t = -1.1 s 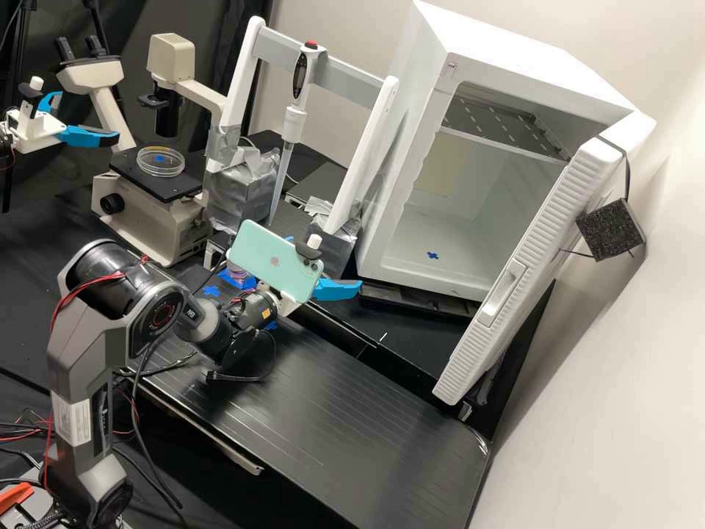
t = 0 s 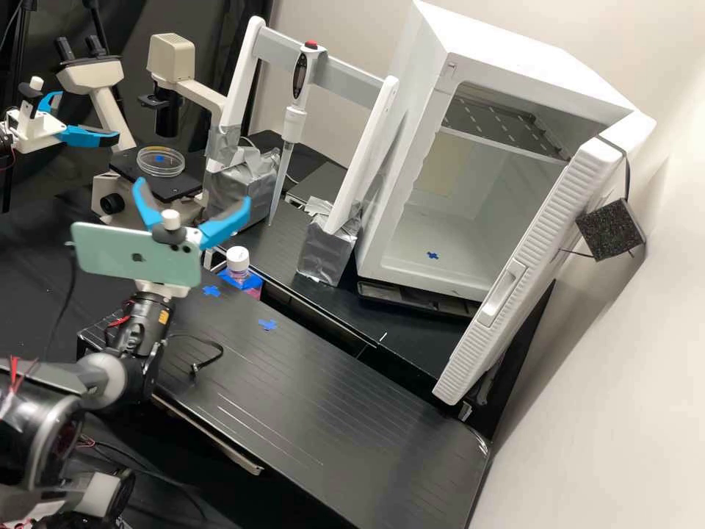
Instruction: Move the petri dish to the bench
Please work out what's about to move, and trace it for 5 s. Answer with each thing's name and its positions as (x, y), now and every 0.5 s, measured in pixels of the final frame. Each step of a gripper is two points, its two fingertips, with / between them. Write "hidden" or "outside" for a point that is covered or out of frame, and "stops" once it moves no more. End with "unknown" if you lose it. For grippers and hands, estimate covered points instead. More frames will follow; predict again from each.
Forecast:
robot's right gripper: (246, 204)/(159, 186) (153, 133)/(62, 140) (153, 130)/(71, 134) (169, 137)/(92, 136) (184, 144)/(111, 138) (190, 161)/(121, 145) (199, 164)/(143, 153) (194, 163)/(157, 156) stops

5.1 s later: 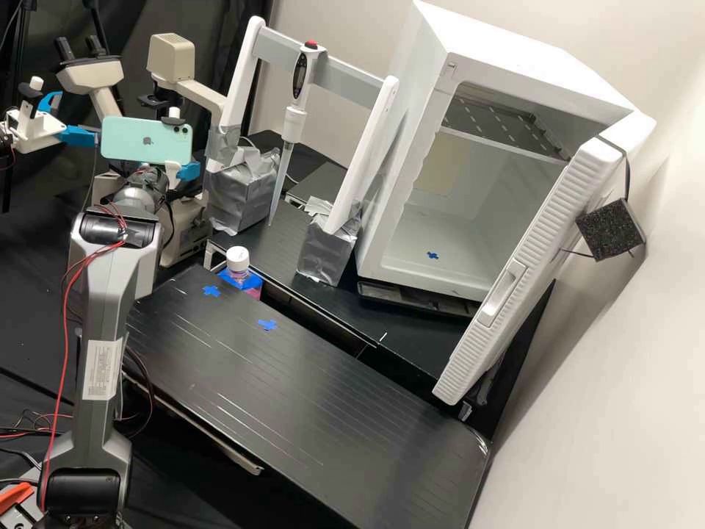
clear petri dish: hidden hidden hidden (145, 199) (198, 244) (251, 290) (275, 314) (280, 325) stops
robot's right gripper: (193, 163)/(156, 156) (185, 153)/(145, 149) (166, 154)/(122, 151) (169, 198)/(122, 198) (230, 244)/(184, 236) (283, 305)/(243, 288) (299, 334)/(261, 313) (303, 341)/(265, 320) (315, 353)/(247, 315) (329, 322)/(260, 284) (307, 270)/(229, 235)

